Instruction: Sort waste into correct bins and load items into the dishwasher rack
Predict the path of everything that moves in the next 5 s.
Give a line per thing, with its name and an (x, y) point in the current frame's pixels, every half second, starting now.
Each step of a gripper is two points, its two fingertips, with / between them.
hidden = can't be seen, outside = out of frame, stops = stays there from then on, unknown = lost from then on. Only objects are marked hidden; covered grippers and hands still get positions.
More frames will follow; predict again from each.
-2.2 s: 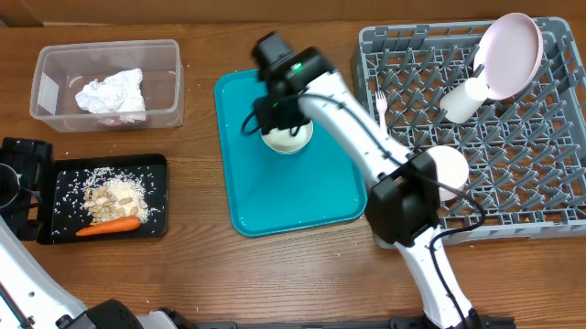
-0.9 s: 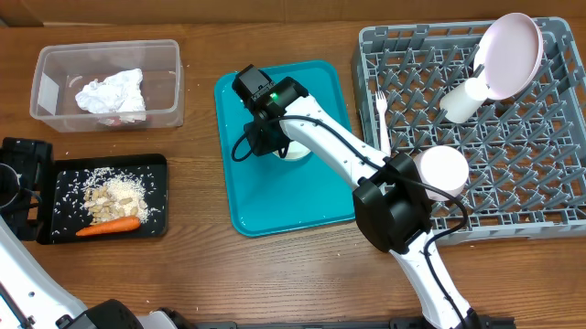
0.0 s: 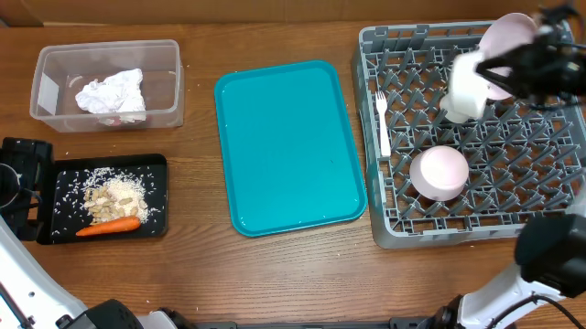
white bowl: (468, 84) (487, 112) (501, 112) (502, 110) (498, 112) (507, 125) (509, 136) (509, 137) (509, 139) (506, 145) (506, 145)
robot's right gripper: (475, 70)/(475, 70) (509, 111)/(509, 111) (516, 105)/(516, 105) (516, 102)/(516, 102) (511, 107)/(511, 107) (537, 134)/(537, 137) (565, 122)/(571, 134) (511, 117)/(512, 118) (519, 128)/(519, 128) (513, 151)/(513, 151) (505, 131)/(506, 133)

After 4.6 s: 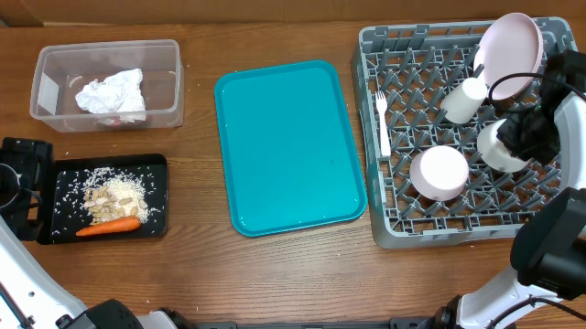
robot's right gripper: (512, 154)/(512, 154) (492, 132)/(494, 133) (401, 180)/(404, 182) (275, 193)/(276, 193) (245, 225)/(245, 225) (237, 228)/(237, 228) (251, 219)/(251, 219) (239, 227)/(239, 227) (227, 225)/(227, 225) (218, 238)/(218, 238) (286, 176)/(308, 177)

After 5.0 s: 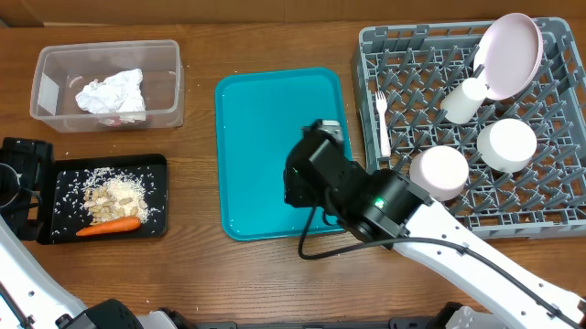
robot's right gripper: (286, 176)/(308, 177) (331, 206)/(383, 203) (331, 176)/(382, 179) (385, 153)/(428, 157) (401, 186)/(440, 181) (405, 186)/(445, 178) (416, 185)/(459, 176) (420, 183)/(462, 177) (418, 186)/(460, 184) stops

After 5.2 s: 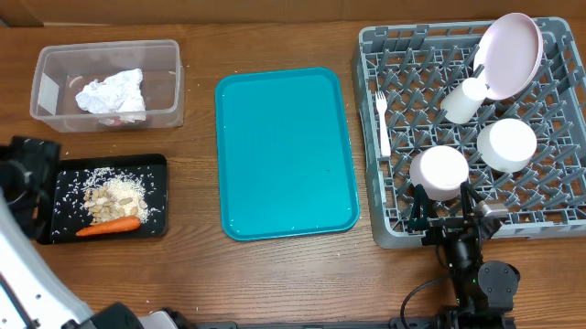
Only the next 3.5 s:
robot's left gripper: (44, 219)/(58, 162) (117, 169)/(157, 138) (158, 190)/(200, 181) (164, 193)/(210, 194) stops

